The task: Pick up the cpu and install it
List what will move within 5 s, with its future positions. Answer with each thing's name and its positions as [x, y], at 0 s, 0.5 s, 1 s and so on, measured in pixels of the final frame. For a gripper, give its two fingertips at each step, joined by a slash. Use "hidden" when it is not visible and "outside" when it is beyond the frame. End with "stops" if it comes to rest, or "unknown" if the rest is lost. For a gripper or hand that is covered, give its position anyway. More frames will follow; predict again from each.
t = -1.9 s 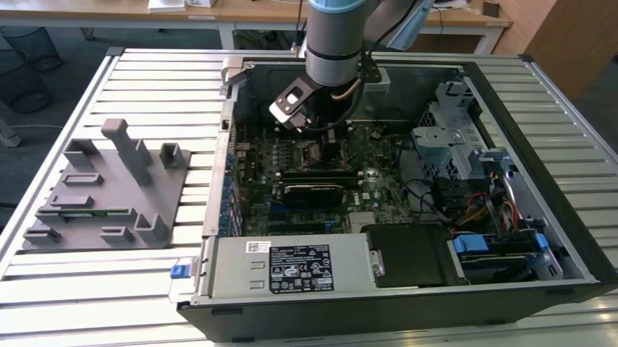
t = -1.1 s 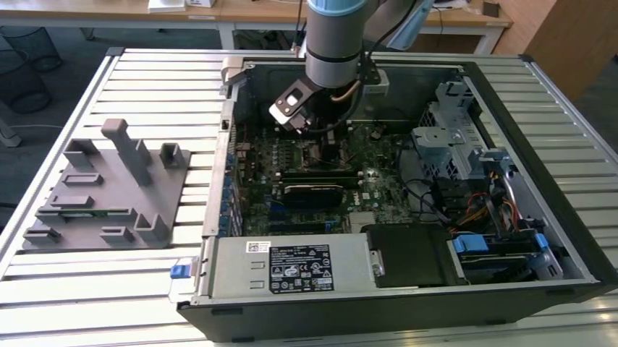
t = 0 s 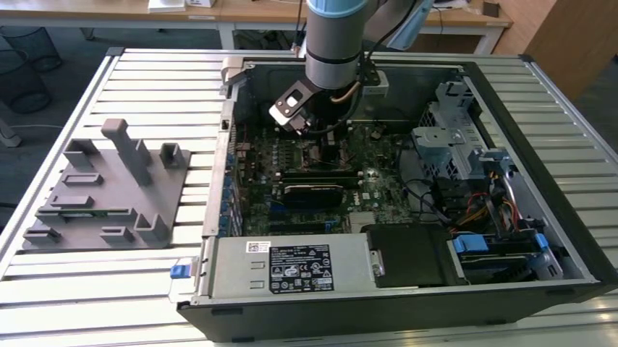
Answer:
gripper: [324, 174]/[321, 156] [324, 174]/[321, 156] [324, 175]/[321, 155] [324, 173]/[321, 153] [324, 171]/[321, 152] [324, 166]/[322, 155] [323, 162]/[323, 159] stops

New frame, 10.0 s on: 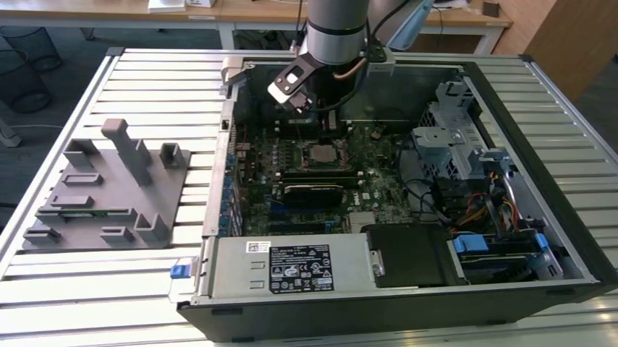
gripper: [324, 152]/[324, 151] [324, 150]/[324, 150] [324, 149]/[324, 149] [324, 149]/[324, 148] [324, 148]/[324, 148] [324, 147]/[324, 147] [324, 147]/[324, 146] [324, 145]/[324, 145] [325, 142]/[325, 142] stops

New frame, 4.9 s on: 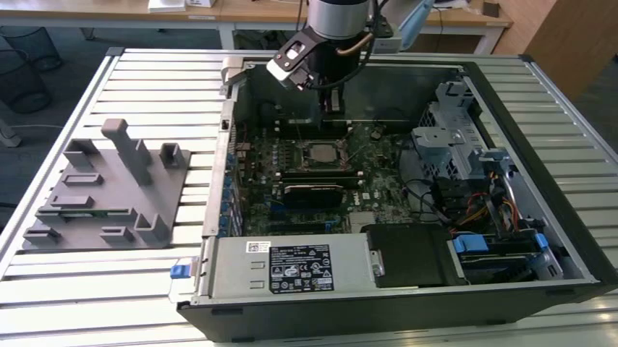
gripper: [325, 138]/[325, 138] [325, 136]/[325, 135] [326, 134]/[326, 134] [326, 133]/[326, 133] [330, 133]/[330, 133] [338, 133]/[338, 132] [345, 132]/[345, 132] [351, 132]/[351, 132] [352, 132]/[352, 132] [355, 134]/[355, 133] [361, 134]/[361, 134]

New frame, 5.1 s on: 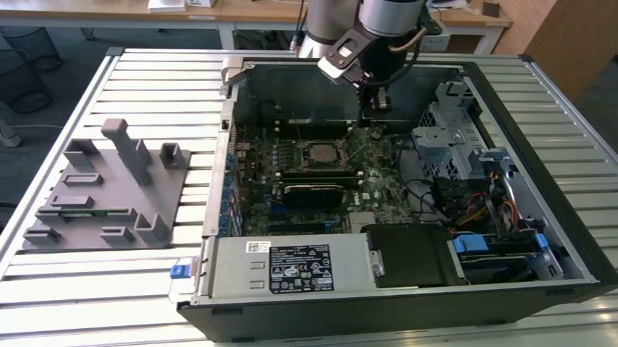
gripper: [362, 134]/[362, 134] [365, 135]/[365, 135] [368, 136]/[368, 136] [372, 138]/[372, 138] [373, 139]/[373, 139] [373, 142]/[373, 141] [372, 143]/[372, 143] [367, 143]/[367, 143] [365, 144]/[365, 143] stops

